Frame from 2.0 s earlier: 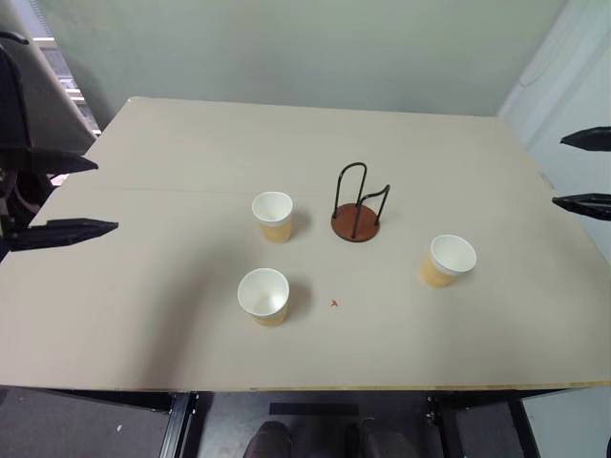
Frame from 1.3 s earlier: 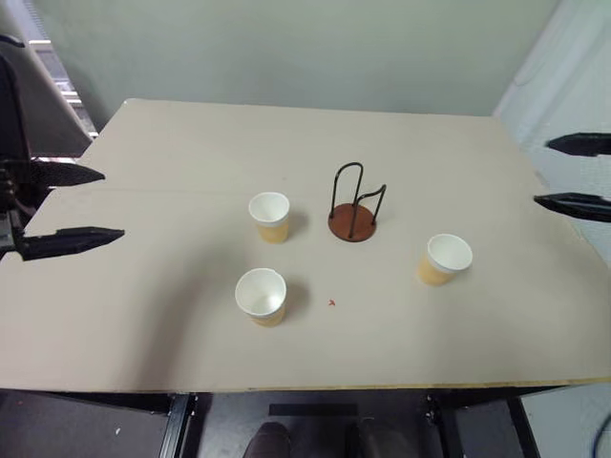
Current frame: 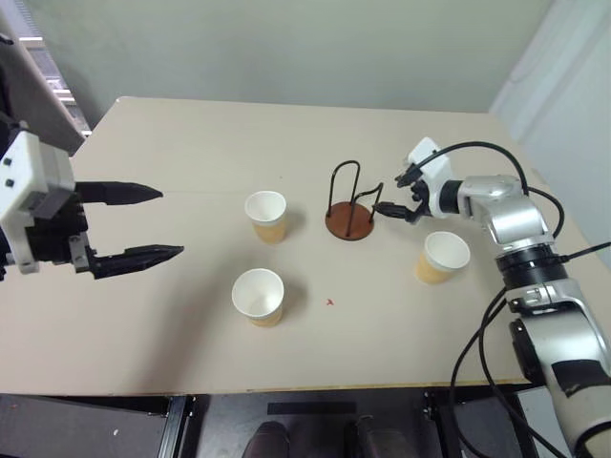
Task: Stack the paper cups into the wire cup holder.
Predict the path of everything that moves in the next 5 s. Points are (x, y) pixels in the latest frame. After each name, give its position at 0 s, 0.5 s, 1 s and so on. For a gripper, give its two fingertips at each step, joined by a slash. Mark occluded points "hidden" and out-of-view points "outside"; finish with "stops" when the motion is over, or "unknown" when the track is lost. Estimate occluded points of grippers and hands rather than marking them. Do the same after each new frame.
wire cup holder with wooden base: (353, 203) (351, 222) (349, 245) (348, 273) (348, 288) (347, 303) stops
left gripper: (163, 195)/(184, 248) (163, 194)/(185, 247) (164, 193)/(186, 246) (168, 193)/(188, 247) (196, 231)/(204, 291) (223, 270)/(221, 335) (228, 263)/(226, 328) (234, 258)/(232, 321) stops
right gripper: (395, 179)/(372, 207) (381, 196)/(365, 216) (369, 216)/(362, 229) (358, 240)/(359, 247) (354, 253)/(356, 260) (350, 266)/(352, 273) (347, 251)/(355, 288) (375, 220)/(389, 270) (432, 236)/(445, 283) (446, 251)/(452, 284) (445, 258)/(441, 271)

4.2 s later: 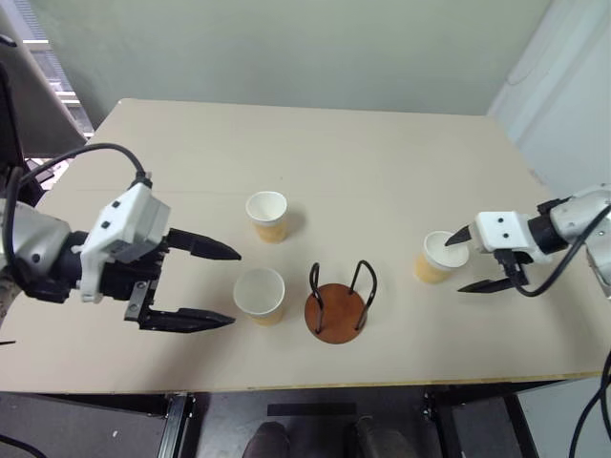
wire cup holder with wooden base: (340, 303) (341, 304) (342, 304) (342, 304) (342, 304) (342, 304) (343, 304) (343, 304) (341, 304) (344, 305) (352, 306)
tan and white paper cup: (441, 257) (440, 257) (410, 241) (365, 235) (355, 259) (346, 282) (342, 297) (344, 297) (342, 297) (345, 297) (353, 298)
tan and white paper cup: (260, 296) (261, 296) (262, 296) (262, 296) (262, 296) (262, 296) (263, 296) (264, 296) (260, 295) (275, 231) (329, 170)
tan and white paper cup: (267, 217) (269, 216) (269, 216) (269, 216) (269, 216) (269, 216) (272, 215) (273, 215) (269, 216) (274, 216) (285, 216)
left gripper: (242, 258)/(236, 321) (240, 258)/(236, 321) (239, 257)/(237, 319) (240, 255)/(239, 316) (241, 256)/(241, 317) (243, 256)/(242, 317) (245, 264)/(243, 324) (255, 284)/(245, 340) (263, 300)/(256, 336) (268, 240)/(282, 259) (313, 175)/(334, 206)
right gripper: (444, 245)/(457, 291) (447, 255)/(449, 279) (425, 245)/(419, 260) (388, 235)/(380, 256) (377, 247)/(378, 269) (366, 258)/(376, 283) (373, 244)/(391, 283) (410, 194)/(433, 260) (435, 169)/(456, 247) (443, 172)/(460, 250) (454, 176)/(469, 255)

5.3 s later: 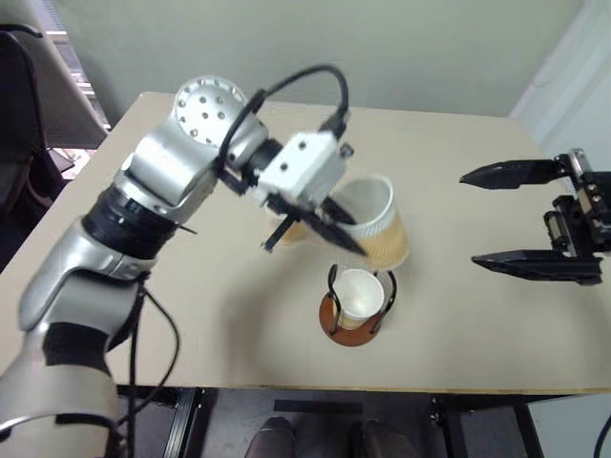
tan and white paper cup: (370, 221) (364, 268) (358, 275) (357, 286) (359, 292) (364, 291) (365, 290) (367, 292) (362, 290) stops
tan and white paper cup: (289, 217) hidden hidden (288, 216) (290, 216) (295, 214) (297, 211) (343, 147) (368, 251) (355, 261) (366, 282)
left gripper: (356, 223)/(368, 255) (352, 277)/(353, 297) (357, 249)/(347, 279) (367, 216)/(343, 259) (313, 179)/(301, 224) (292, 209)/(289, 240) (296, 213)/(299, 226) (330, 149)/(342, 166) (356, 253)/(359, 271) (344, 265)/(345, 280) (365, 267)/(333, 294)
right gripper: (459, 180)/(471, 259) (498, 202)/(500, 277) (499, 205)/(498, 280) (497, 204)/(495, 279) (491, 198)/(490, 270) (488, 201)/(487, 271) (492, 206)/(490, 277) (507, 210)/(508, 286) (523, 216)/(521, 292) (524, 215)/(519, 289) (524, 212)/(518, 287)

